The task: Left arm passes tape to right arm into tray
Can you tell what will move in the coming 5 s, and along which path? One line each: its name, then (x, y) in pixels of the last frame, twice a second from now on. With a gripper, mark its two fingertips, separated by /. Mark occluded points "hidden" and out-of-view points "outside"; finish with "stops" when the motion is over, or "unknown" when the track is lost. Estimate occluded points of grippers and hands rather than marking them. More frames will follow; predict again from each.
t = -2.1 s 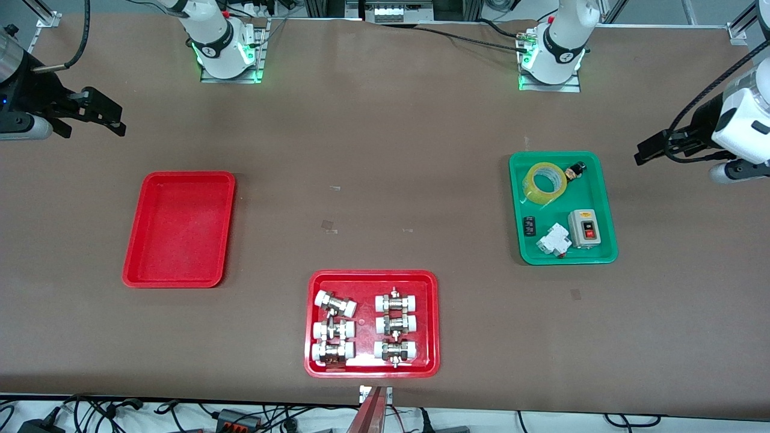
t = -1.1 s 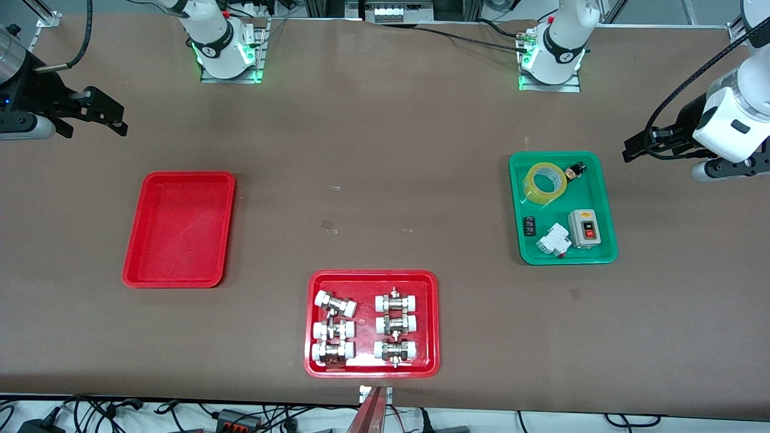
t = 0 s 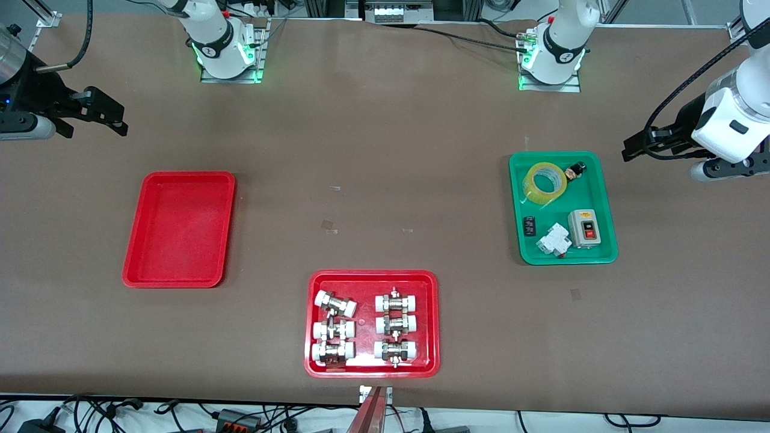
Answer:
yellow tape roll: (544, 183) (544, 183) (544, 183) (544, 183) (544, 183) (544, 183) (544, 183) (545, 184) (550, 186) (576, 182) (601, 171)
robot's left gripper: (625, 157)/(670, 151) (626, 158)/(670, 151) (614, 182)/(656, 175) (580, 191)/(616, 185) (552, 184)/(583, 179) (546, 181)/(576, 177) (546, 186)/(568, 182) (554, 185)/(561, 184) (560, 185)/(568, 184) (586, 186)/(593, 185) (640, 169)/(650, 170)

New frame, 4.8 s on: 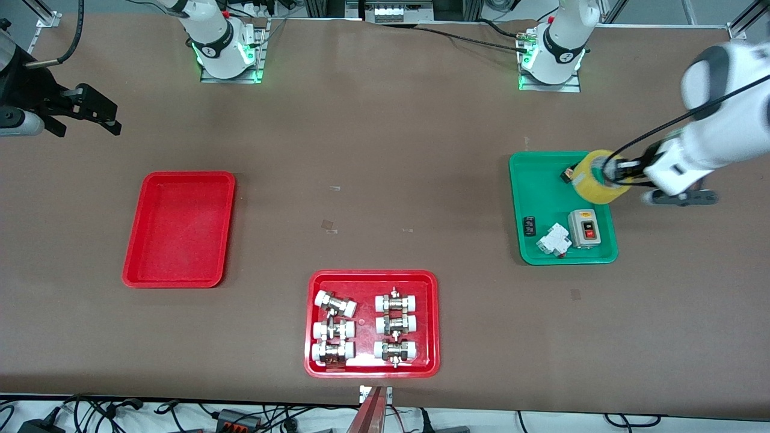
yellow tape roll: (599, 177) (603, 165) (518, 168) (423, 188) (348, 206) (335, 216) (323, 226) (313, 233) (313, 234) (298, 233) (267, 229)
robot's left gripper: (614, 178)/(623, 178) (619, 166)/(628, 167) (529, 172)/(536, 174) (415, 181)/(423, 179) (345, 202)/(350, 196) (314, 216)/(316, 209) (310, 218)/(310, 210) (310, 220)/(311, 212) (311, 221)/(311, 213) (312, 226)/(313, 214) (328, 247)/(335, 217)
robot's right gripper: (66, 132)/(117, 131) (63, 132)/(115, 131) (87, 146)/(134, 145) (140, 152)/(175, 146) (197, 173)/(214, 166) (230, 202)/(244, 190) (273, 227)/(291, 215) (285, 238)/(305, 227) (297, 243)/(310, 235) (297, 244)/(310, 236) (291, 242)/(303, 235)

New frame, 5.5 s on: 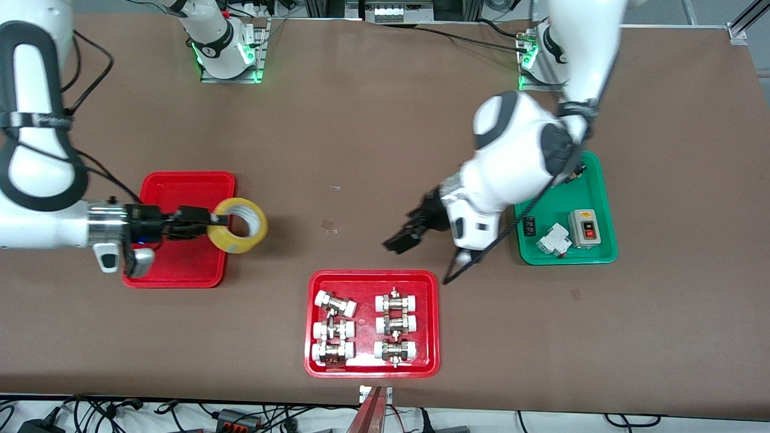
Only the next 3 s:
yellow tape roll: (237, 225) (197, 212) (189, 211) (185, 219) stops
robot's left gripper: (386, 245)/(408, 219) (491, 222)/(527, 211) (590, 187)/(637, 188) (635, 180)/(682, 184) (640, 186)/(691, 189) (626, 163)/(674, 166) (629, 161)/(679, 164)
robot's right gripper: (222, 228)/(230, 220) (181, 215)/(184, 207) (176, 217)/(180, 206) (161, 232)/(172, 210) (125, 234)/(149, 208) (97, 180)/(137, 168) (92, 135)/(139, 133)

